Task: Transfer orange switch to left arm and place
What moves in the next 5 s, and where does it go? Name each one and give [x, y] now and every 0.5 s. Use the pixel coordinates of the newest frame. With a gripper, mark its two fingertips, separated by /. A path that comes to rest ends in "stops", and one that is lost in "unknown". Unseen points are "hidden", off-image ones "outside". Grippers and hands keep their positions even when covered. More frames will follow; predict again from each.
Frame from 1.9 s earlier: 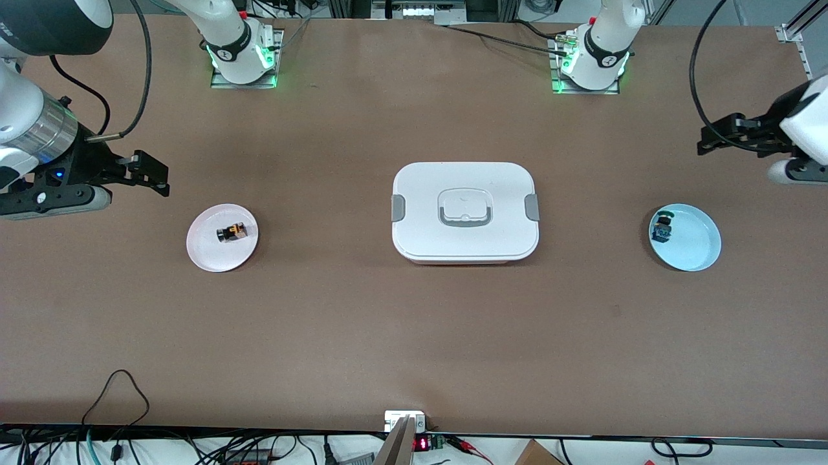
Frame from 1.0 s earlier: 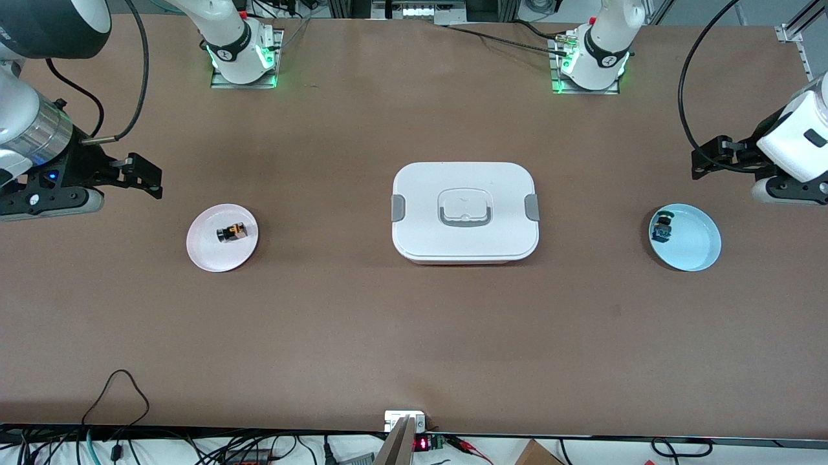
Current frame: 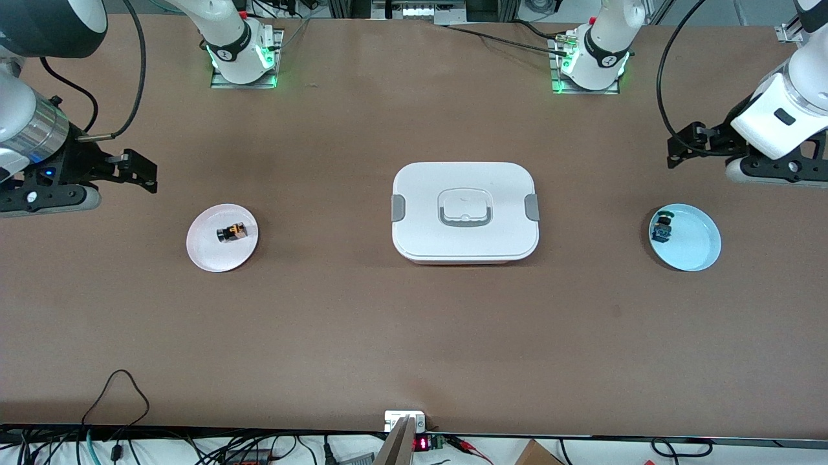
orange and black switch: [232, 232] [232, 232] [232, 232] [232, 232] [232, 232] [232, 232] [232, 232] [232, 232] [232, 232] [232, 232] [205, 220]
robot's left gripper: [670, 164]/[724, 168] [668, 159]/[720, 162] [674, 159]/[727, 161] [674, 158]/[727, 160] [673, 157]/[727, 159] [673, 156]/[726, 158] [671, 154]/[724, 156] [670, 150]/[723, 152] [670, 149]/[723, 152] [662, 158]/[712, 160] [653, 156]/[702, 159]
robot's right gripper: [99, 193]/[153, 189] [128, 196]/[177, 189] [171, 212]/[212, 204] [196, 220]/[233, 213] [208, 232]/[243, 226] [214, 237]/[248, 231] [214, 237]/[247, 229] [213, 236]/[245, 229] [218, 236]/[243, 230] [216, 239]/[242, 233] [186, 227]/[216, 219]

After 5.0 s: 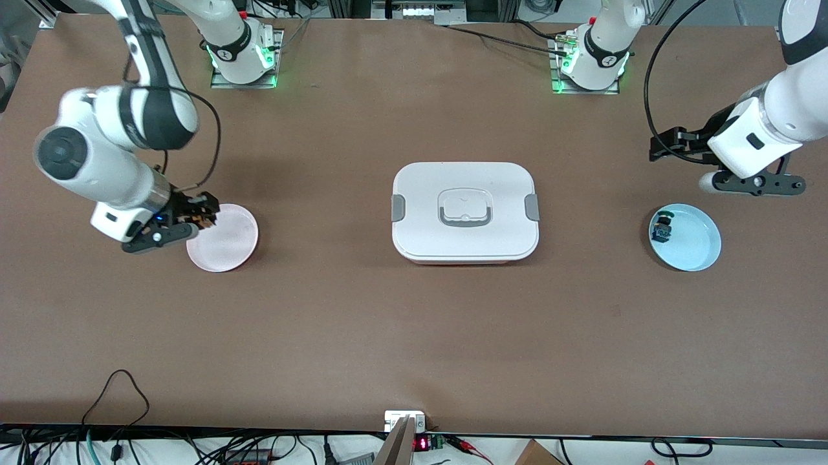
orange and black switch: [203, 220] [199, 207] [195, 194] [231, 184] [298, 175] [363, 166] [392, 162] [401, 162] [407, 165] [413, 167] [455, 179]
robot's left gripper: [651, 155]/[700, 159] [603, 140]/[636, 147] [591, 157]/[590, 159] [569, 149]/[557, 157] [514, 149]/[501, 162] [449, 157]/[439, 168] [414, 154]/[401, 160] [399, 148]/[391, 153] [393, 148]/[389, 150] [400, 152]/[395, 155] [443, 166]/[441, 172]
robot's right gripper: [182, 225]/[212, 216] [134, 199]/[169, 187] [158, 199]/[190, 181] [212, 202]/[232, 172] [286, 203]/[298, 167] [366, 184]/[373, 143] [397, 182]/[402, 139] [404, 181]/[409, 138] [405, 182]/[410, 139] [392, 195]/[400, 139] [311, 193]/[314, 134]

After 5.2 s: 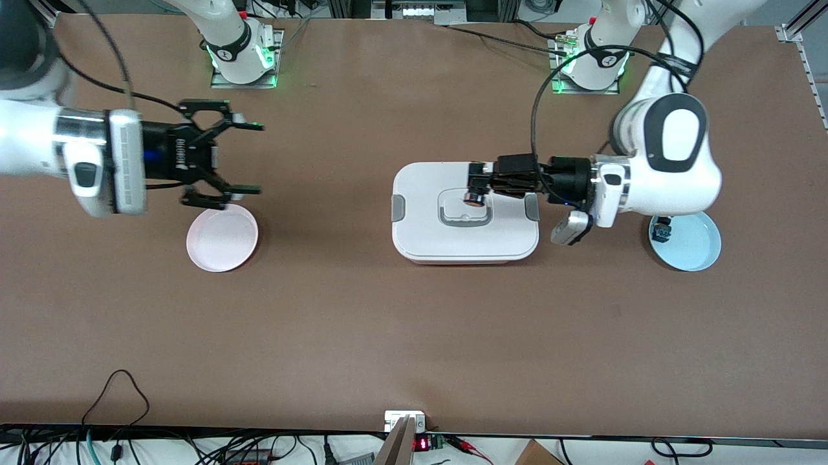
orange and black switch: [476, 185] [560, 193] hidden hidden hidden [694, 239] stops
robot's left gripper: [468, 170]/[468, 177] [551, 181]/[557, 188] [630, 189]/[641, 197] [698, 205]/[707, 216] [702, 223]/[705, 236] [700, 234]/[701, 246] [698, 236]/[699, 249] [710, 224]/[713, 258] [719, 182]/[737, 222] [691, 157]/[729, 187] [698, 177]/[747, 195]
robot's right gripper: [259, 188]/[262, 131] [117, 196]/[143, 161] [89, 191]/[134, 172] [110, 178]/[160, 173] [108, 165]/[156, 159] [109, 176]/[159, 169] [99, 170]/[148, 164] [99, 163]/[149, 157] [93, 163]/[143, 159] [73, 164]/[124, 160] [72, 164]/[123, 161]

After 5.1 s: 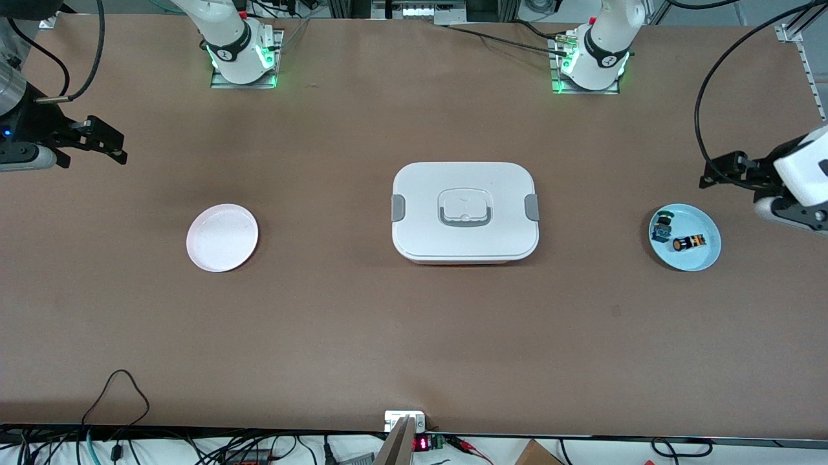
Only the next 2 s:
robot's left gripper: [701, 184]/[751, 198] [690, 163]/[740, 165] [689, 158]/[740, 160] [690, 165]/[742, 167] [692, 172]/[744, 174]

